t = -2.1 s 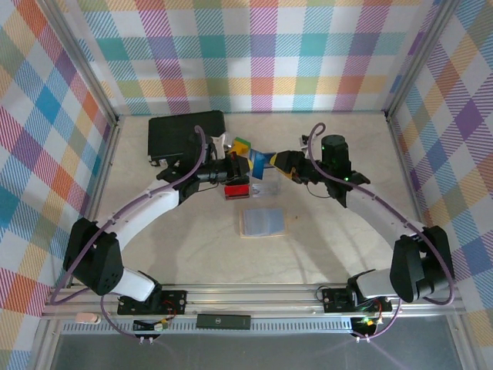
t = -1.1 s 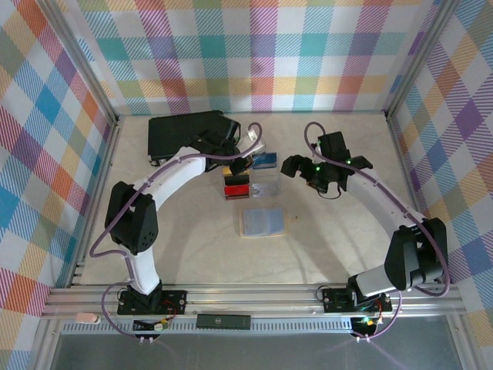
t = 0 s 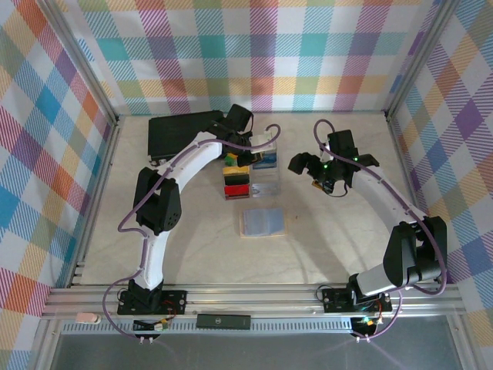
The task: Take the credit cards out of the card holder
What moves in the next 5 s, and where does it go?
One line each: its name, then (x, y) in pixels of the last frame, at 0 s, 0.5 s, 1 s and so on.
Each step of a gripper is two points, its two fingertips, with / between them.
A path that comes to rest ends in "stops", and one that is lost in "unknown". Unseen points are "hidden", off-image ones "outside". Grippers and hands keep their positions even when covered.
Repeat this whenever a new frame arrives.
robot's left gripper: (259, 156)/(259, 157) (260, 148)/(262, 153) (212, 126)/(237, 138) (176, 166)/(206, 163) (174, 180)/(203, 174) (174, 187)/(201, 179) (173, 194)/(198, 182) (195, 203)/(208, 197) (237, 213)/(240, 212) (247, 219)/(247, 219) (248, 220)/(248, 220)
robot's right gripper: (292, 169)/(313, 183) (292, 170)/(312, 183) (279, 188)/(301, 196) (257, 219)/(278, 220) (247, 217)/(266, 216) (250, 218)/(268, 217) (253, 218)/(265, 218) (256, 218)/(264, 217) stops

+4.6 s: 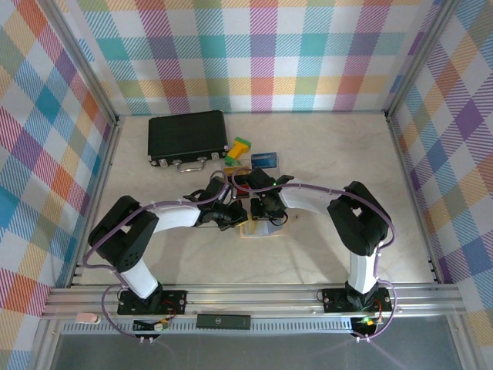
robot's left gripper: (247, 220)/(247, 220) (247, 220)/(247, 220) (247, 220)/(247, 220) (243, 211)/(247, 210) (247, 216)/(250, 215) (245, 218)/(246, 217) (245, 218)/(245, 217) (245, 218)/(245, 217) (244, 218)/(245, 217) (241, 218)/(243, 217) (247, 215)/(249, 215)
robot's right gripper: (258, 217)/(265, 217) (258, 217)/(266, 217) (277, 217)/(290, 217) (266, 208)/(277, 209) (265, 214)/(270, 216) (264, 216)/(267, 217) (261, 218)/(264, 219) stops

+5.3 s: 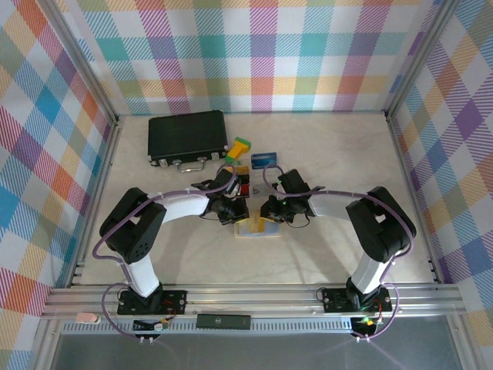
gold credit card: (256, 221) (256, 221) (261, 219) (256, 200) (251, 182) (250, 171) (251, 170) (241, 174) (236, 160) stops
robot's left gripper: (246, 219)/(247, 218) (246, 218)/(247, 218) (243, 217)/(246, 216) (229, 199)/(241, 193) (227, 180)/(242, 167) (243, 171)/(248, 165) (246, 166)/(246, 165) (237, 169)/(237, 169) (233, 154)/(233, 154) (237, 156)/(237, 156) (239, 164)/(239, 164)
robot's right gripper: (261, 217)/(263, 218) (260, 219)/(263, 220) (268, 215)/(268, 215) (270, 199)/(270, 199) (259, 178)/(259, 178) (258, 168)/(258, 168) (259, 168)/(260, 168) (266, 169)/(274, 175) (290, 174)/(311, 184) stops

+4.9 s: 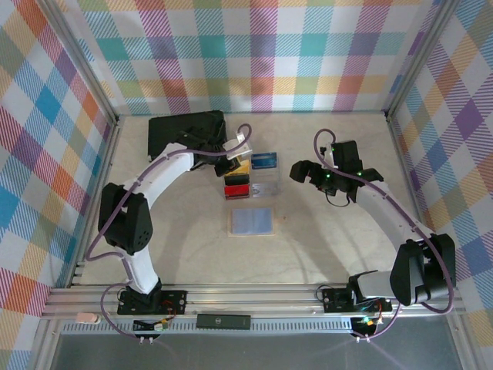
robot's left gripper: (238, 164)/(238, 164) (236, 166)/(236, 166) (237, 166)/(237, 166) (238, 165)/(238, 165) (239, 157)/(240, 163) (217, 135)/(235, 150) (194, 160)/(220, 162) (179, 180)/(206, 176) (165, 181)/(192, 173) stops
robot's right gripper: (293, 174)/(315, 183) (291, 171)/(310, 181) (290, 171)/(309, 183) (290, 171)/(308, 183) (290, 171)/(308, 183) (280, 183)/(301, 193) (251, 201)/(275, 203) (237, 215)/(260, 214) stops

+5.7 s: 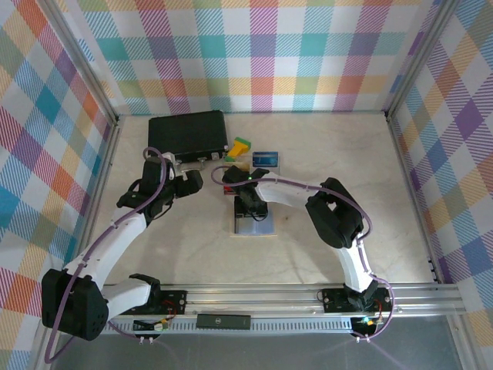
robot's left gripper: (171, 185)/(195, 177) (194, 194)/(205, 190) (231, 212)/(235, 211) (242, 217)/(242, 217) (239, 220)/(240, 220) (238, 220)/(238, 220) (237, 215)/(239, 213) (238, 217)/(239, 217) stops
robot's right gripper: (243, 215)/(257, 214) (248, 215)/(257, 215) (250, 215)/(256, 216) (250, 215)/(256, 216) (250, 215)/(260, 215) (268, 211)/(279, 212) (262, 204)/(270, 205) (255, 216)/(258, 217) (253, 219)/(256, 220) stops

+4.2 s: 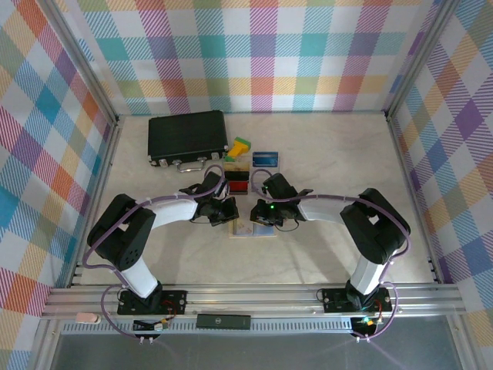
white patterned credit card: (244, 224) (244, 224) (244, 224) (244, 224) (244, 224) (244, 224) (244, 224) (246, 223) (247, 222) (247, 221) (254, 219)

